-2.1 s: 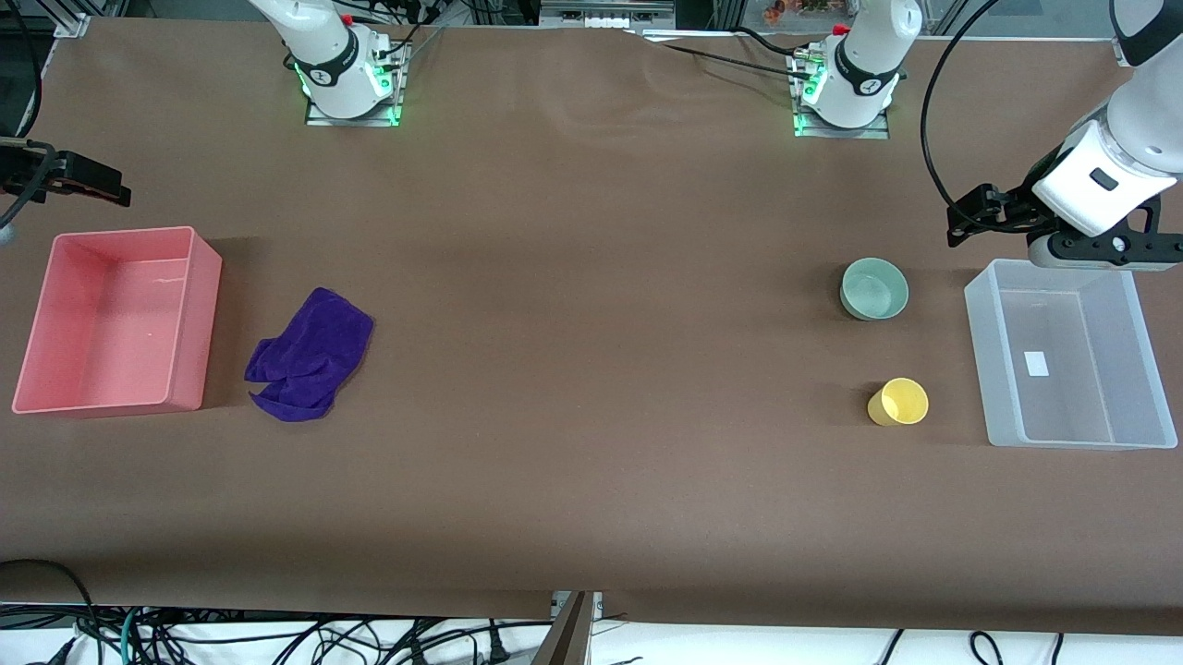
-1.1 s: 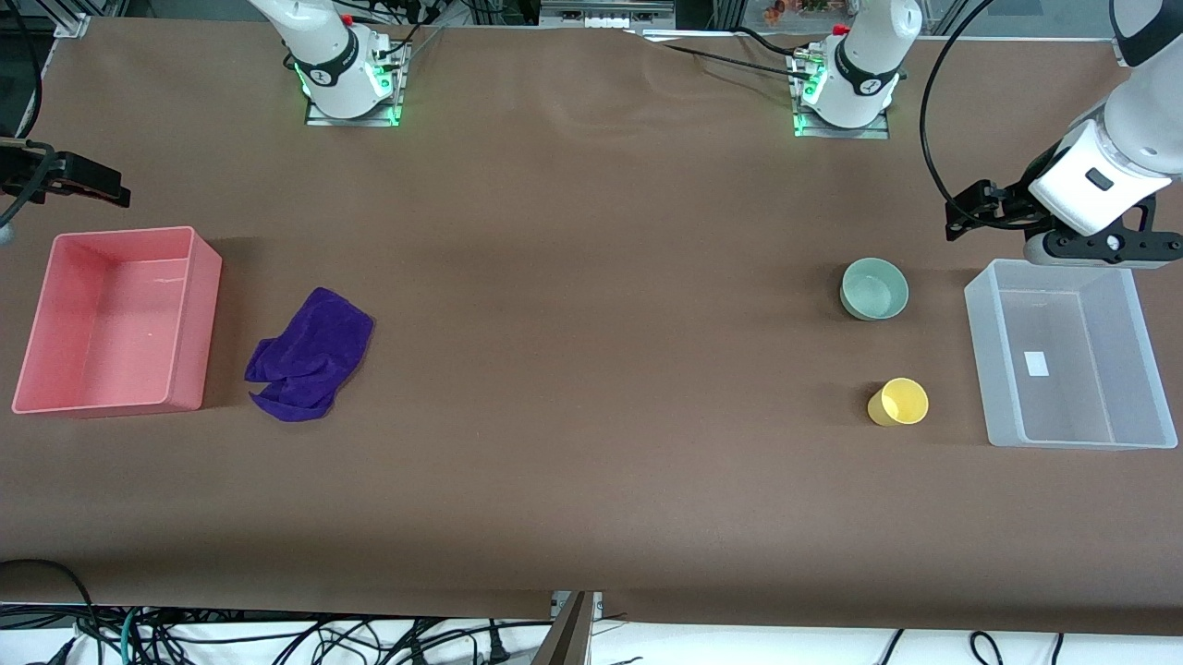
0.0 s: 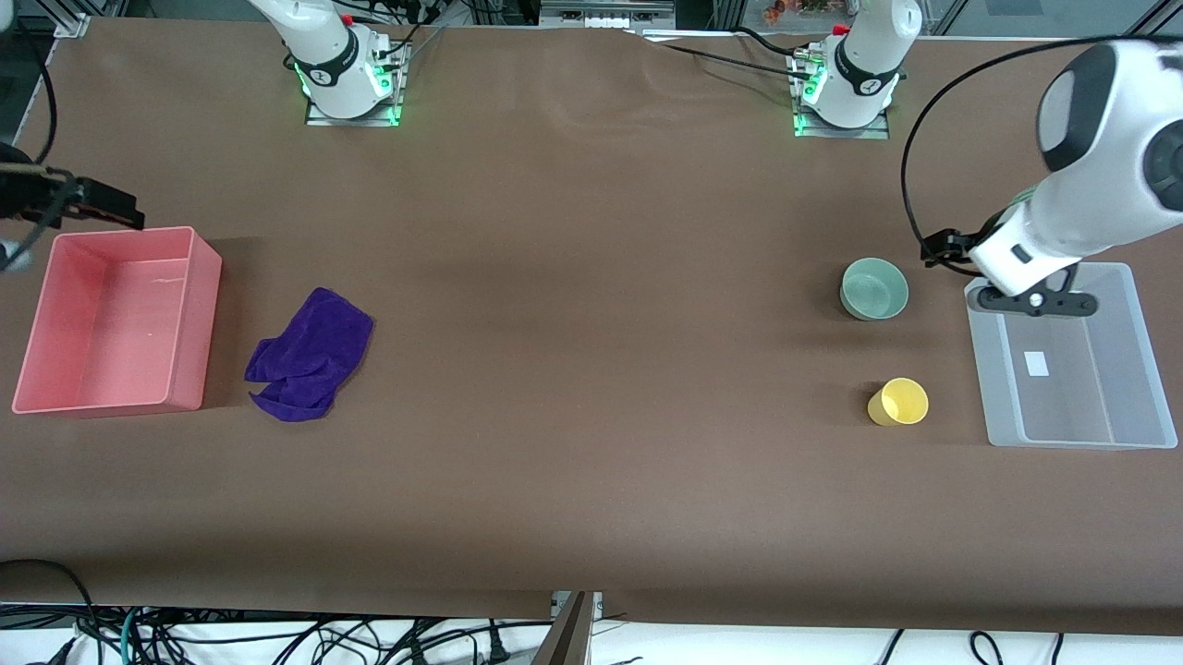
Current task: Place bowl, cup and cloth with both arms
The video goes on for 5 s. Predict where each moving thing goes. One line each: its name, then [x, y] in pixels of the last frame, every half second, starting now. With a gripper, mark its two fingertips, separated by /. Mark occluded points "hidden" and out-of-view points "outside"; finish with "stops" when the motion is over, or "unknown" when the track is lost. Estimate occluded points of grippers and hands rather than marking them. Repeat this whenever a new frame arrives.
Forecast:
purple cloth: [311, 355] [311, 355] [311, 355] [313, 354] [316, 353] [285, 347] [251, 340] [155, 308] [91, 284] [78, 285] [86, 297]
green bowl: [874, 290] [874, 290] [874, 290] [878, 294] [881, 299] [959, 297] [1044, 294] [1079, 328] [1050, 358] stops
robot's left gripper: [929, 260]/[994, 265] [897, 281]/[950, 295] [887, 299]/[931, 317] [892, 311]/[909, 317] [895, 316]/[899, 318] [932, 312]/[937, 314] [1049, 310]/[1055, 313] [1088, 341]/[1093, 343] [1060, 375]/[1070, 379] [1079, 368]/[1126, 387] [1040, 358]/[1098, 389]
robot's right gripper: [63, 219]/[138, 221] [162, 293]/[225, 291] [225, 348]/[279, 346] [262, 372]/[310, 371] [288, 370]/[321, 369] [291, 363]/[295, 363] [228, 332]/[232, 331] [113, 289]/[118, 288] [40, 265]/[45, 263] [17, 257]/[22, 256] [41, 280]/[49, 278]

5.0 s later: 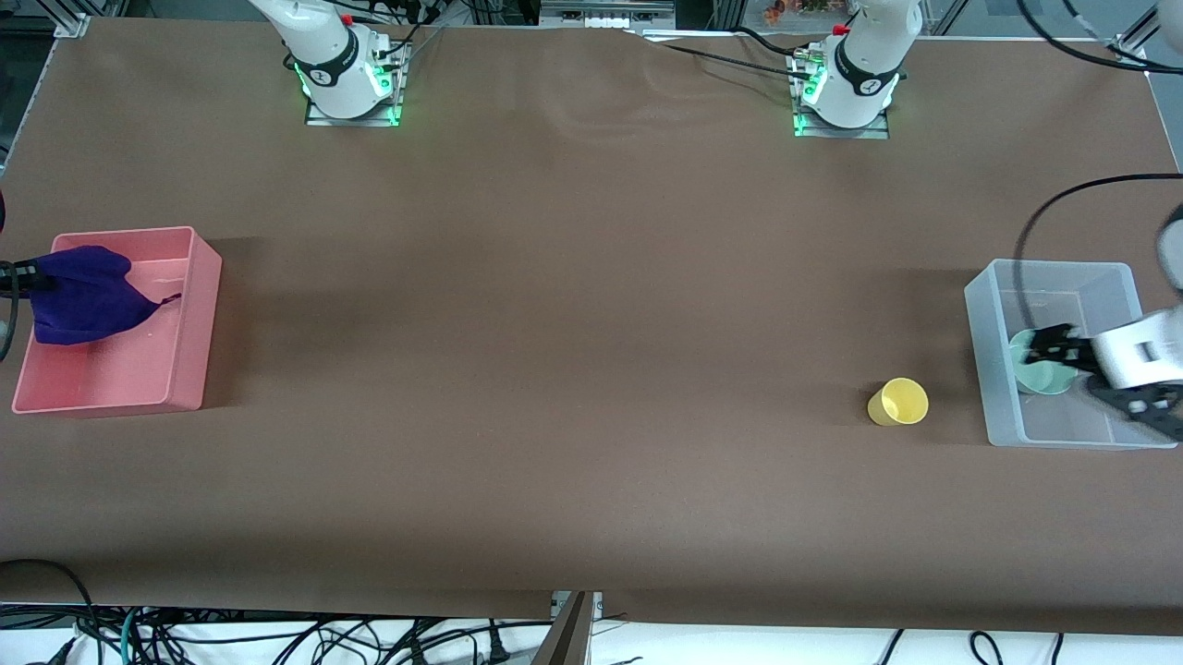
purple cloth: [87, 297] [143, 319] stops
yellow cup: [898, 403] [898, 403] [898, 403] [898, 403] [900, 402] [908, 398] [982, 366] [1074, 338] [1051, 340] stops
robot's left gripper: [1029, 358]/[1087, 389] [915, 358]/[972, 379] [878, 370]/[929, 388] [908, 387]/[962, 404] [902, 405]/[929, 412] [914, 409]/[916, 410] [996, 373]/[999, 374] [1094, 347]/[1097, 348] [1064, 349]/[1066, 350] [1060, 350]/[1087, 362] [1064, 314]/[1123, 343]
robot's right gripper: [40, 281]/[51, 278] [9, 291]/[64, 280] [13, 292]/[84, 281] [74, 265]/[147, 259] [101, 240]/[175, 235] [85, 231]/[165, 225] [61, 221]/[142, 218] [51, 221]/[130, 221] [56, 225]/[134, 224] stops

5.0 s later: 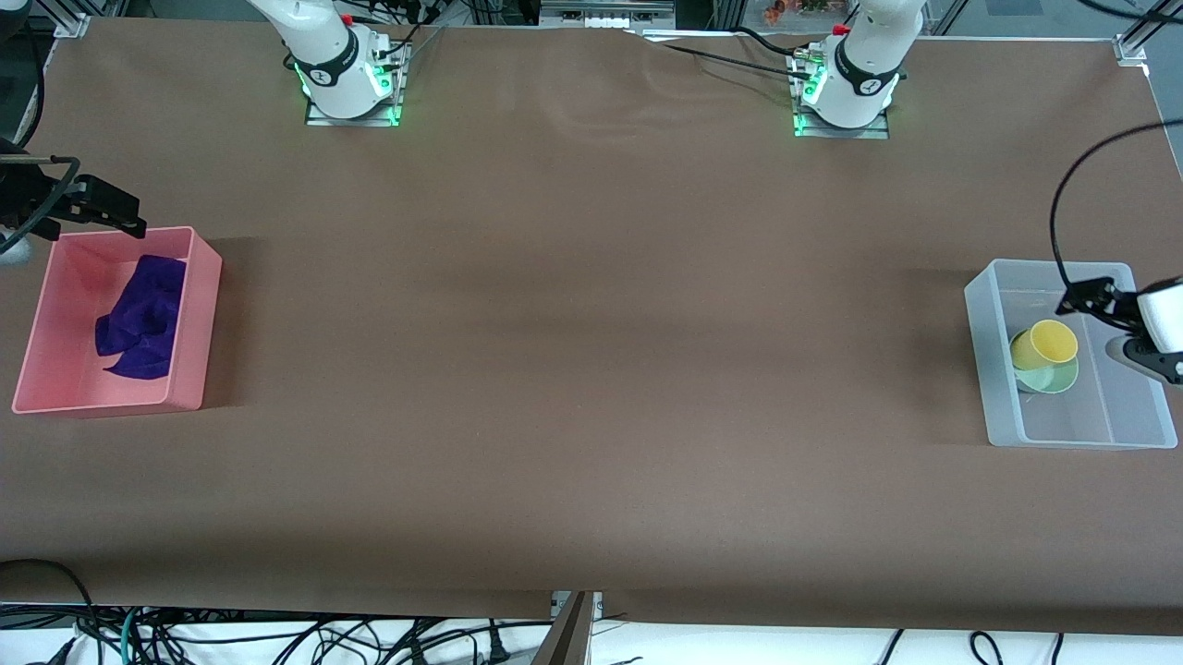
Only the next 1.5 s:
robot's left gripper: [1061, 310]/[1121, 339] [990, 270]/[1062, 293] [989, 254]/[1064, 266] [976, 238]/[1046, 241]

